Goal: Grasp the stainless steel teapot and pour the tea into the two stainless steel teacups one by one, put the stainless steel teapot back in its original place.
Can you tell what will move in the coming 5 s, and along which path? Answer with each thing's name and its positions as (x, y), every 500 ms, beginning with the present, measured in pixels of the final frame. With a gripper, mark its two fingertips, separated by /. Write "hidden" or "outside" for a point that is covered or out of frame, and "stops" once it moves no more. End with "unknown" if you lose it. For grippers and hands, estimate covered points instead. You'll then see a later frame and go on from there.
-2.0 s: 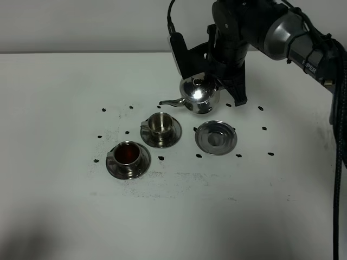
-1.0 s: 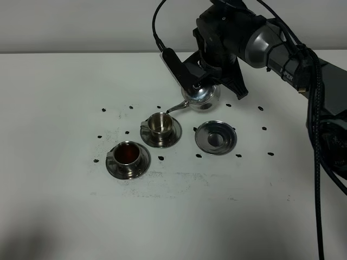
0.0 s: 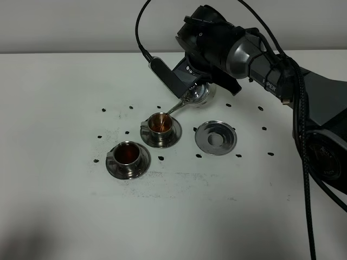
stainless steel teapot: (198, 88) (197, 87) (196, 86) (196, 85) (197, 84) (198, 83) (196, 84) (193, 88) (194, 74) (197, 58) (200, 73)
black robot gripper: (213, 76)/(208, 71) (212, 74)/(207, 69) (210, 73)/(205, 67) (210, 71)/(205, 66) (210, 70)/(204, 65) (210, 69)/(204, 64) (209, 71)/(204, 66) (209, 76)/(203, 70) (213, 74)/(212, 68) (219, 71)/(223, 64) (217, 92)/(223, 86)

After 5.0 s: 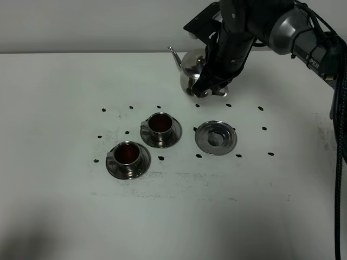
stainless steel teapot: (200, 73) (190, 93) (188, 81) (207, 102) (213, 115) (216, 123) (218, 126) stops
black robot gripper: (217, 92)/(223, 86) (207, 109)/(212, 103) (206, 99)/(212, 93) (225, 122)/(230, 116) (230, 134)/(235, 128) (232, 142)/(238, 136) (233, 144)/(238, 138) (232, 146)/(241, 138) (228, 148)/(250, 133) outside outside

